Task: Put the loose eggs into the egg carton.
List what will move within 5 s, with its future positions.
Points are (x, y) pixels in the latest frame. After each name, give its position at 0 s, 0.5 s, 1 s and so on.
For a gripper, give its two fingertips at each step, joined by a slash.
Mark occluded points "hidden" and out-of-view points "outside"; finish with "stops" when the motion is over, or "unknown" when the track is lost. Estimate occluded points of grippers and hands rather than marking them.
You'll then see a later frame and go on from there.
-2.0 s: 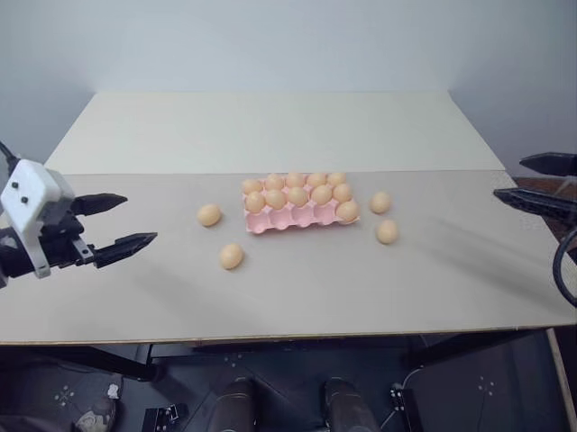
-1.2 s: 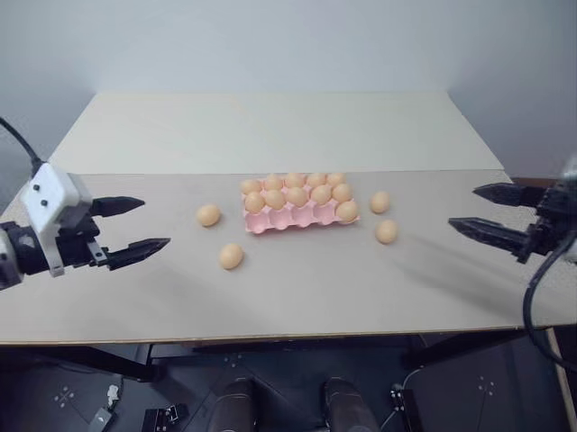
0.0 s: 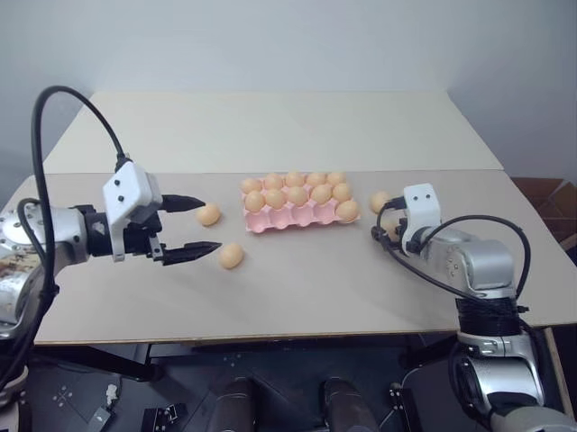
light brown egg: (389, 230) (391, 222) (368, 209) (341, 208) (319, 211) stops
left gripper: (206, 204)/(223, 244) (181, 212)/(201, 248) (177, 215)/(196, 251) (179, 215)/(198, 252) (181, 215)/(201, 253) (170, 214)/(193, 249) (170, 205)/(192, 242) (170, 203)/(192, 240) (182, 203)/(203, 240) (197, 207)/(215, 244) (203, 207)/(221, 245)
right gripper: (400, 220)/(372, 230) (402, 216)/(380, 227) (380, 205)/(355, 214) (352, 203)/(325, 212) (333, 192)/(301, 203) (426, 177)/(389, 197) (501, 190)/(470, 225) (512, 185)/(479, 220) (478, 176)/(443, 201) (419, 179)/(387, 192) (388, 189)/(362, 199)

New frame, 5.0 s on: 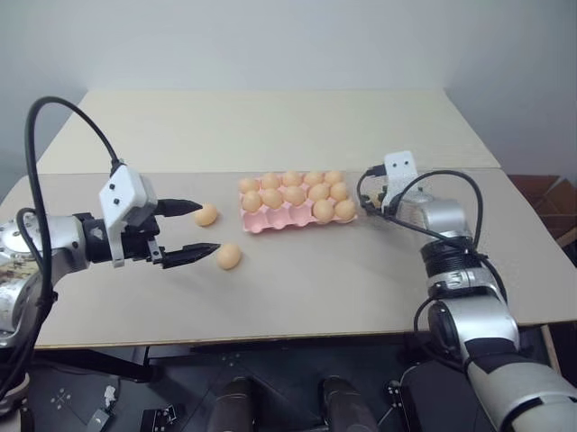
light brown egg: (378, 201) (377, 199) (347, 190) (317, 199) (307, 207) (298, 214) (298, 214) (303, 214) (304, 214) stops
light brown egg: (228, 257) (224, 257) (223, 257) (224, 257) (225, 257) (226, 257) (226, 257) (231, 256) (232, 256) (233, 255) (250, 228)
left gripper: (203, 207)/(221, 245) (200, 206)/(219, 244) (171, 227)/(192, 263) (164, 232)/(187, 267) (165, 228)/(188, 262) (165, 227)/(190, 261) (158, 234)/(185, 269) (188, 242)/(213, 271) (219, 243)/(243, 268) (229, 244)/(250, 263) (246, 218)/(267, 235)
right gripper: (388, 189)/(362, 199) (385, 192)/(363, 199) (356, 184)/(327, 189) (328, 188)/(297, 200) (319, 187)/(291, 209) (335, 179)/(311, 215) (412, 187)/(397, 234) (415, 201)/(405, 253) (406, 203)/(399, 258) (403, 201)/(396, 257) (405, 198)/(396, 253)

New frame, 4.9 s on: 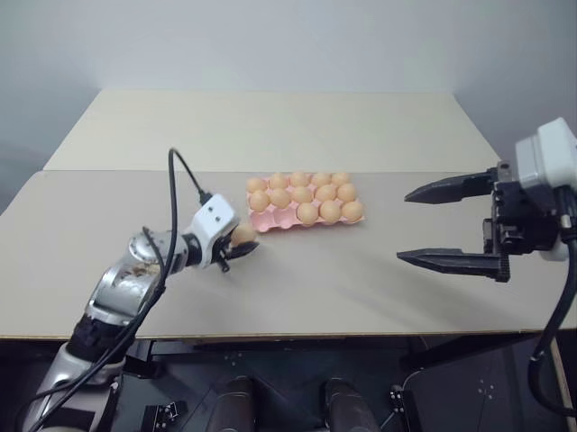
light brown egg: (243, 237) (275, 203) (280, 208) (281, 215) stops
left gripper: (239, 227)/(260, 243) (271, 192)/(290, 211) (275, 190)/(291, 215) (239, 186)/(261, 215) (176, 210)/(202, 243) (152, 214)/(184, 245) (146, 217)/(179, 248) (133, 206)/(170, 233) (174, 206)/(205, 225) (200, 206)/(224, 224) (208, 204)/(228, 217)
right gripper: (404, 199)/(396, 255) (407, 194)/(397, 249) (405, 193)/(395, 248) (403, 193)/(393, 248) (399, 196)/(388, 251) (403, 186)/(395, 242) (400, 175)/(388, 228) (396, 167)/(386, 222) (379, 165)/(371, 224) (370, 160)/(363, 222) (367, 164)/(362, 225)

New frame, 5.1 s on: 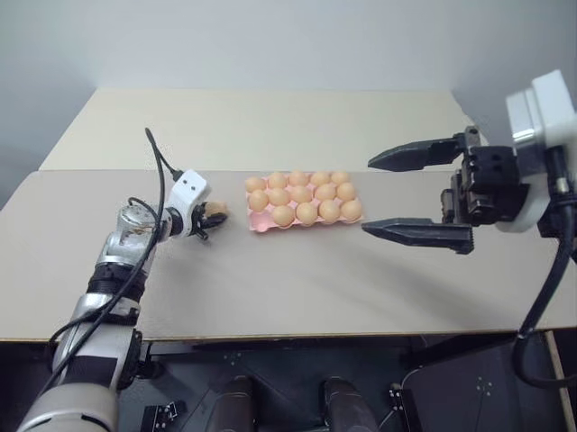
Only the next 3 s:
light brown egg: (215, 212) (255, 205) (260, 217) stops
left gripper: (209, 203)/(228, 216) (250, 196)/(268, 214) (252, 201)/(270, 222) (218, 186)/(242, 215) (155, 186)/(191, 208) (107, 209)/(157, 214) (93, 219)/(150, 218)
right gripper: (367, 165)/(362, 226) (380, 162)/(370, 223) (383, 163)/(372, 223) (389, 166)/(376, 225) (404, 179)/(384, 226) (425, 209)/(389, 228) (432, 227)/(390, 235)

